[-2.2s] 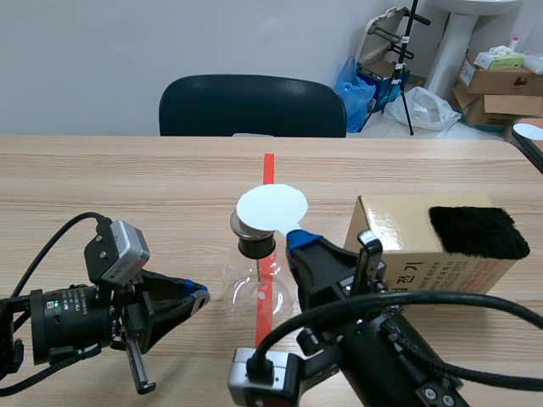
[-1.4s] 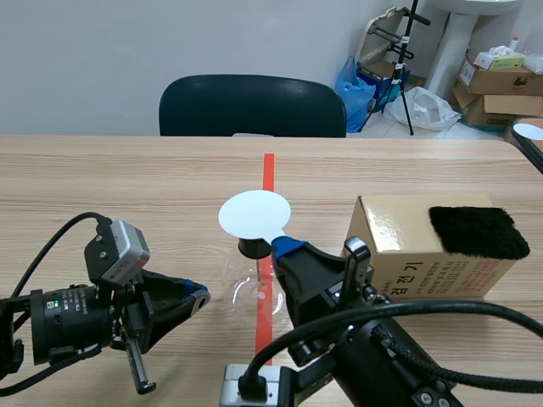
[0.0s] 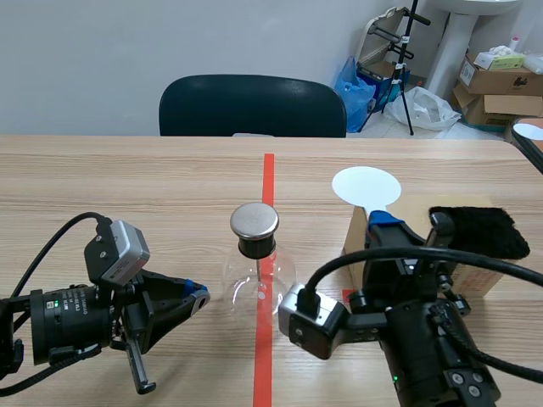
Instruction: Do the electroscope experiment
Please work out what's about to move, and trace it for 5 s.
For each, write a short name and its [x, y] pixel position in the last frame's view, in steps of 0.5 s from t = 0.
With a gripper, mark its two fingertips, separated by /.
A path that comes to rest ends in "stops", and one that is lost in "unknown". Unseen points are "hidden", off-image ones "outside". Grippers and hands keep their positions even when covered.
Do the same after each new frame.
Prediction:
white round paddle with red-taped handle: [370, 196] [383, 195] [383, 195] [383, 195] [383, 195] [383, 195] [383, 195] [383, 195] [382, 195] [387, 194] [409, 189]
robot's right gripper: [374, 226]/[374, 225] [386, 225]/[387, 224] [386, 225]/[386, 224] [386, 225]/[386, 224] [386, 225]/[386, 224] [386, 225]/[386, 224] [386, 225]/[386, 224] [386, 225]/[386, 224] [385, 225]/[386, 224] [385, 225]/[386, 224] [419, 213]/[419, 212]

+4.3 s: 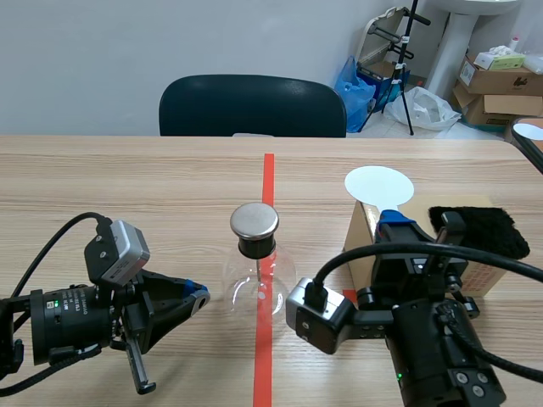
white round paddle with red-taped handle: [382, 195] [395, 192] [430, 184] [424, 213] [418, 227] [398, 238] stops
robot's left gripper: [208, 294]/[208, 294] [208, 294]/[208, 294] [197, 293]/[197, 293] [140, 316]/[140, 316] [108, 333]/[108, 333] [94, 273]/[129, 405] stops
robot's right gripper: [385, 225]/[386, 224] [399, 220]/[399, 219] [435, 213]/[436, 212] [425, 250]/[426, 249] [428, 256]/[428, 255] [404, 266]/[404, 265] [408, 264]/[410, 260] [398, 287]/[423, 229] stops

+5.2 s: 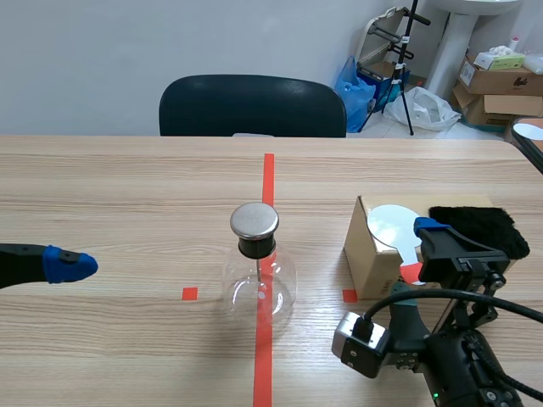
robot's left gripper: [94, 273]/outside [94, 273]/outside [94, 273]/outside [94, 273]/outside [94, 273]/outside [94, 273]/outside [96, 285]/outside [91, 269]/[129, 393] [61, 218]/[134, 290] [31, 182]/[125, 234] [31, 182]/[125, 233]
robot's right gripper: [398, 287]/[423, 229] [398, 287]/[423, 229] [398, 287]/[423, 229] [398, 287]/[423, 229] [398, 287]/[423, 229] [401, 286]/[426, 229] [412, 313]/[446, 252] [402, 279]/[500, 207] [350, 266]/[441, 191] [338, 246]/[417, 173] [378, 237]/[462, 177]

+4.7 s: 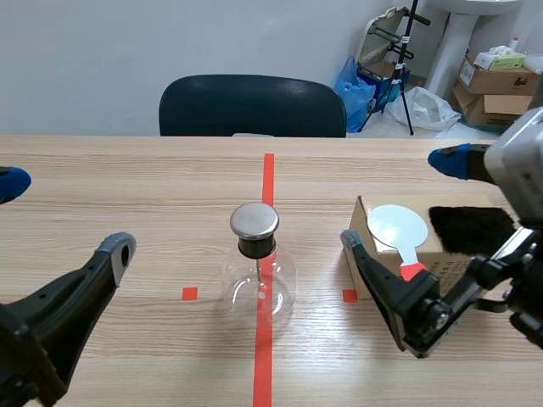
robot's left gripper: [31, 182]/[125, 232] [31, 182]/[125, 233] [33, 184]/[127, 239] [33, 184]/[127, 239] [33, 184]/[127, 239] [33, 184]/[127, 239] [33, 184]/[127, 239] [37, 195]/[129, 249] stops
robot's right gripper: [348, 241]/[427, 170] [383, 254]/[470, 201] [387, 281]/[470, 229] [387, 280]/[470, 228] [385, 268]/[469, 216] stops

